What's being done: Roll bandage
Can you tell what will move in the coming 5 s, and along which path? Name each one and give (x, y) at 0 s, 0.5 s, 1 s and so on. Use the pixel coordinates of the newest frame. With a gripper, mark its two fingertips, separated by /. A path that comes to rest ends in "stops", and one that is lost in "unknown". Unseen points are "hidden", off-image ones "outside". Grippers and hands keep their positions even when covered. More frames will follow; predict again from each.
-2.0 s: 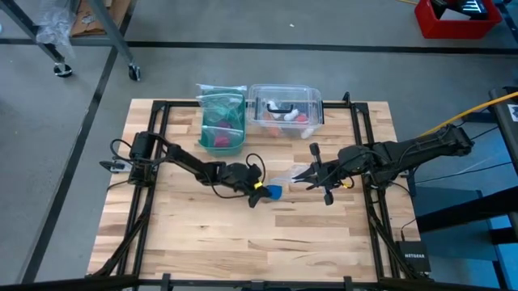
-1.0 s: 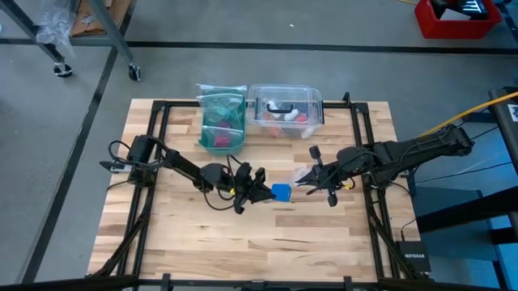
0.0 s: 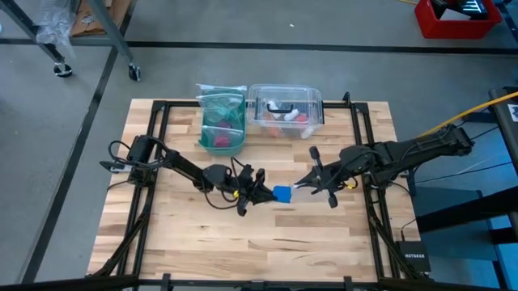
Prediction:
blue bandage roll: (282, 194) (281, 192) (280, 190) (279, 193) (279, 200) (279, 202) (282, 203) stops
robot's left gripper: (278, 199)/(278, 199) (276, 200)/(276, 200) (276, 194)/(276, 194) (272, 203)/(272, 203) (274, 206)/(274, 206) (273, 204)/(273, 204) (275, 205)/(275, 205) (280, 209)/(279, 209) (279, 210)/(278, 210) (275, 216)/(275, 216) (277, 210)/(277, 210)
robot's right gripper: (296, 185)/(296, 185) (295, 180)/(295, 180) (296, 182)/(296, 182) (298, 188)/(298, 188) (301, 194)/(301, 194) (301, 195)/(301, 195) (301, 194)/(301, 194) (296, 187)/(296, 187) (297, 187)/(297, 187) (297, 188)/(297, 188) (307, 190)/(307, 190)

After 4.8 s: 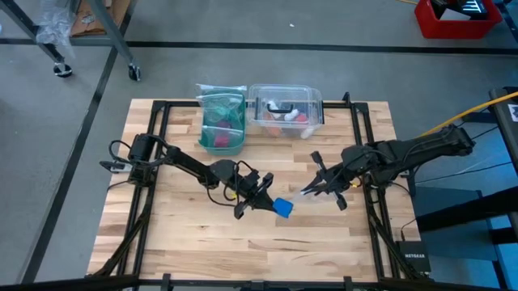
blue bandage roll: (282, 207) (283, 203) (283, 201) (284, 201) (285, 202) (287, 201) (287, 198) stops
robot's left gripper: (276, 211)/(276, 211) (278, 206)/(278, 206) (277, 203)/(277, 203) (278, 204)/(278, 204) (280, 204)/(280, 204) (281, 206)/(281, 206) (280, 200)/(280, 200) (280, 201)/(280, 201) (278, 204)/(278, 204) (280, 203)/(280, 203) (281, 198)/(281, 198)

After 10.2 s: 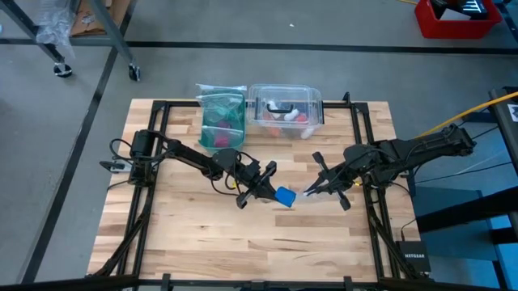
robot's left gripper: (279, 199)/(279, 199) (279, 199)/(279, 199) (279, 202)/(279, 202) (279, 202)/(278, 202) (279, 202)/(278, 202) (283, 196)/(283, 196) (283, 191)/(283, 192) (281, 188)/(280, 191) (283, 191)/(282, 198) (280, 194)/(279, 201) (286, 192)/(282, 198)
robot's right gripper: (306, 193)/(306, 193) (305, 192)/(305, 192) (303, 187)/(303, 187) (301, 182)/(301, 182) (301, 182)/(301, 182) (302, 188)/(302, 188) stops

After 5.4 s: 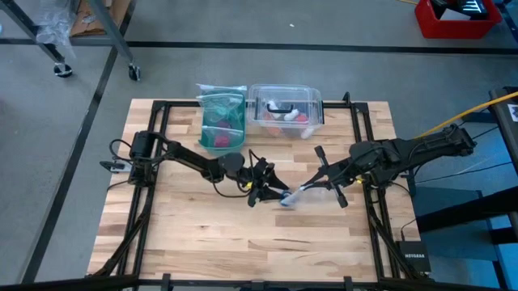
small clear zip bag: (308, 196) (308, 195) (308, 195) (308, 195) (308, 195) (308, 195) (308, 195) (306, 194) (303, 194) (295, 192) (291, 189)
robot's right gripper: (303, 188)/(303, 188) (303, 188)/(303, 188) (304, 188)/(304, 188) (303, 188)/(303, 188) (303, 188)/(303, 188) (303, 188)/(303, 188) (303, 188)/(303, 188) (302, 186)/(302, 186) (295, 182)/(295, 182) (288, 181)/(288, 181) (283, 184)/(283, 184)

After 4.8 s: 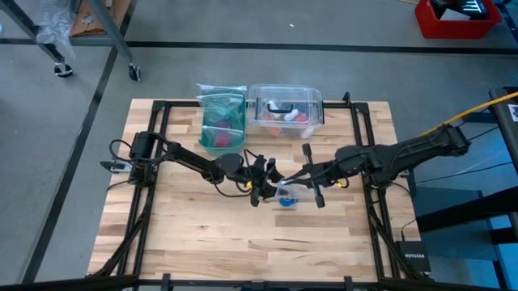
small clear zip bag: (293, 191) (288, 185) (292, 182) (292, 180) (295, 175) (300, 179) (305, 189) (304, 189) (304, 186) (303, 183) (303, 181)
robot's left gripper: (291, 184)/(288, 192) (292, 177)/(289, 186) (292, 180)/(288, 188) (290, 181)/(286, 188) (289, 175)/(284, 181) (289, 167)/(285, 173) (286, 177)/(281, 183) (283, 193)/(279, 201) (285, 194)/(280, 204) (286, 191)/(281, 201) (286, 197)/(281, 206)
robot's right gripper: (284, 182)/(284, 182) (280, 188)/(280, 188) (285, 183)/(285, 183) (289, 181)/(289, 180) (296, 177)/(296, 177) (299, 181)/(299, 181) (300, 182)/(300, 182) (299, 180)/(299, 180) (302, 172)/(302, 172) (302, 171)/(302, 171) (304, 169)/(304, 168)

